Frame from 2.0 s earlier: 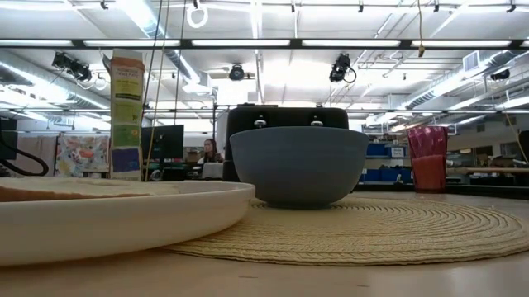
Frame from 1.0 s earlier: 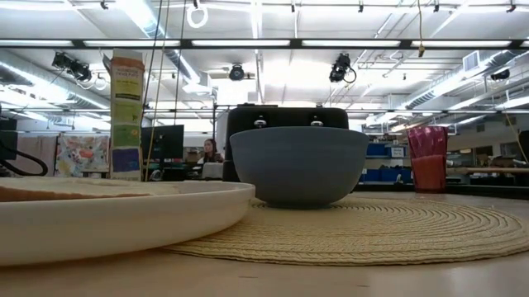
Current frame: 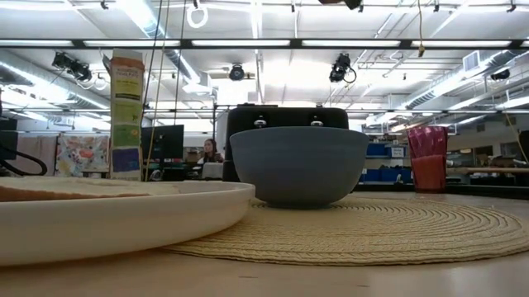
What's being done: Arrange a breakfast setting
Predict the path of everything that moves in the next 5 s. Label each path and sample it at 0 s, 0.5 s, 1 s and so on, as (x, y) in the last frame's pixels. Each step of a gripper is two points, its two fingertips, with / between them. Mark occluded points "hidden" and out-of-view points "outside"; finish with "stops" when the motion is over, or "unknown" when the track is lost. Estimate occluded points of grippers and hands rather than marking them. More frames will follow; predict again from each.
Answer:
red apple: (331, 1) (328, 3) (323, 5) (310, 12) (288, 38) (257, 90) (225, 143) (226, 163) stops
robot's left gripper: outside outside outside outside (285, 8)/(286, 7) (254, 54)/(255, 53) (237, 115)/(238, 114) (237, 139)/(238, 139) (237, 142)/(238, 141) (235, 141)/(237, 139) (231, 124)/(233, 121)
robot's right gripper: outside outside/(302, 5) outside/(296, 10) outside/(297, 13) outside/(337, 7) outside/(365, 5) outside/(369, 6) outside/(364, 12) outside/(361, 10) stops

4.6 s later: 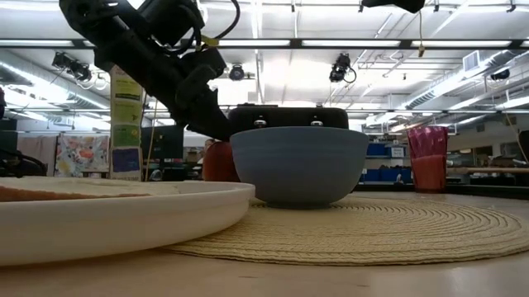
red translucent cup: (428, 158) (428, 158) (428, 158) (428, 158) (428, 158) (427, 157) (418, 116) (410, 76) (383, 109) (361, 136) (363, 138)
robot's left gripper: (234, 140)/(237, 138) (229, 117)/(232, 114) (220, 2)/outside outside outside outside outside outside outside outside outside
robot's right gripper: outside/(363, 7) outside/(357, 15) (379, 65)/(400, 74) (400, 122)/(418, 119) (405, 146)/(416, 143) (412, 143)/(413, 143) (420, 86)/(420, 87) (430, 43)/(430, 44) (385, 96)/(385, 96) (377, 110)/(377, 110) (378, 116)/(377, 116)

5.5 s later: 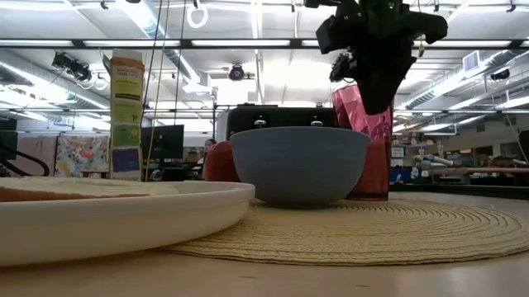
robot's right gripper: (380, 115)/(373, 117) (387, 90)/(377, 94) outside outside outside outside/(305, 4) outside/(304, 8) stops

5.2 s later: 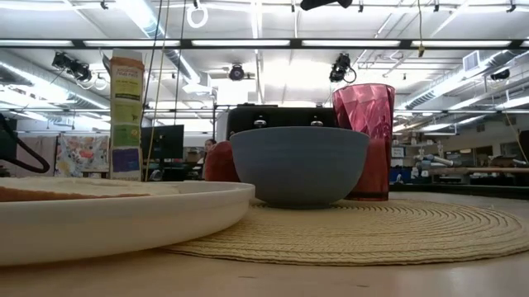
robot's right gripper: (301, 1)/(302, 10) (300, 1)/(301, 10) outside/(302, 4) outside outside outside outside outside outside outside outside

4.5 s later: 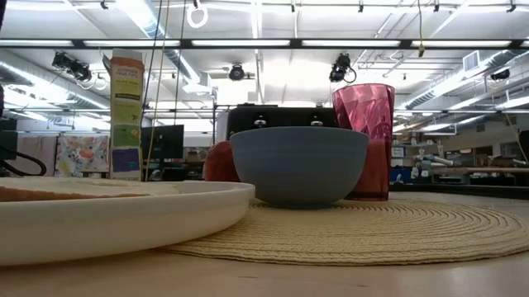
metal spoon: hidden hidden hidden hidden hidden hidden hidden hidden (457, 115) (454, 172) (448, 199)
robot's right gripper: outside outside outside outside outside outside outside (421, 27)/(421, 31) (395, 144)/(396, 146) (392, 188)/(394, 191) (391, 206)/(396, 210)

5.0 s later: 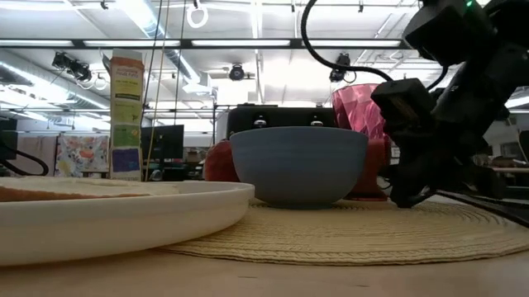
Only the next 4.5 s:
metal spoon: (448, 199) (431, 208) (431, 208) (431, 209) (430, 210) (431, 205) (442, 193) (445, 189) (440, 191) (444, 203)
blue-gray bowl: (299, 165) (298, 165) (298, 165) (295, 165) (293, 165) (290, 165) stops
round woven placemat: (335, 229) (334, 229) (334, 229) (329, 228) (324, 227) (328, 227) stops
robot's right gripper: (391, 206)/(396, 210) (386, 200)/(395, 208) (423, 158)/(425, 165) (411, 193)/(418, 200) (407, 216)/(416, 220) (413, 218)/(414, 219) (445, 197)/(447, 197) (408, 195)/(410, 196) (404, 199)/(410, 201) (410, 204)/(416, 206)

